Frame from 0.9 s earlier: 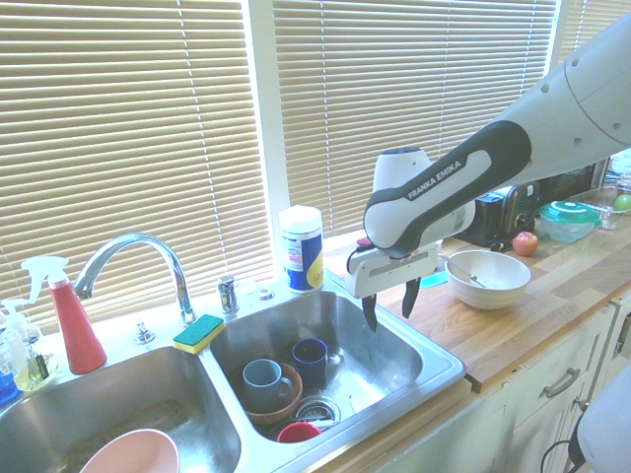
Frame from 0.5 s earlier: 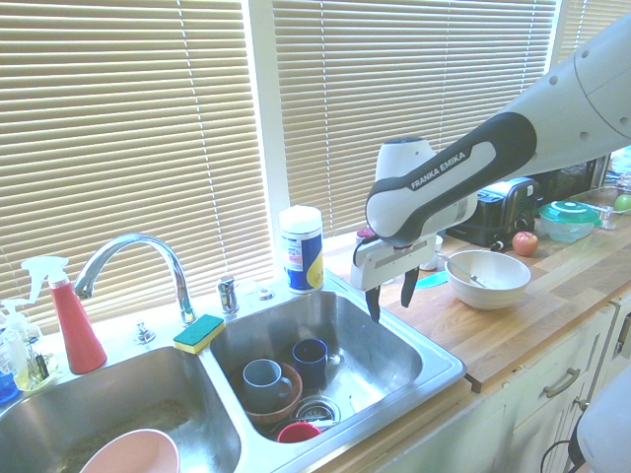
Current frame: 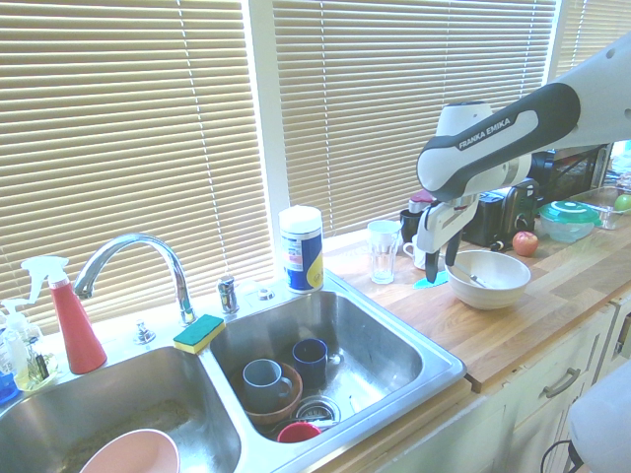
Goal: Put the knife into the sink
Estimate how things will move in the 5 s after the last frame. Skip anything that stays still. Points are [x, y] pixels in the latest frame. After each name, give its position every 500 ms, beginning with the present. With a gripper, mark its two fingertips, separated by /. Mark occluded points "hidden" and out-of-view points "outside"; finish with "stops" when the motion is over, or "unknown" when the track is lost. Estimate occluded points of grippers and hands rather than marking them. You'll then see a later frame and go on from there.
silver table knife: [464, 271] [464, 271] [464, 271] [465, 271] [466, 271] [466, 271] [467, 269] [425, 292] [375, 320] [342, 350] [328, 380]
robot gripper: [431, 283]/[449, 266] [465, 279]/[481, 263] [476, 285]/[493, 271] [478, 288]/[493, 277] [478, 287]/[489, 279] [477, 286]/[485, 281] [478, 287]/[484, 282] [431, 307]/[437, 303] [377, 330]/[384, 327] [342, 358]/[348, 354] [329, 387]/[335, 383]

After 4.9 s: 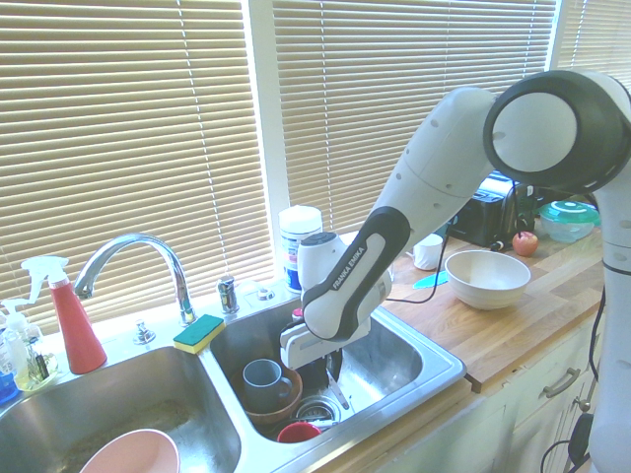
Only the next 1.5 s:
silver table knife: [328, 378] [323, 388] [323, 394] [323, 394]
robot gripper: [329, 385]/[335, 381] [324, 399]/[331, 395] [316, 406]/[334, 398] [314, 373]/[341, 362]

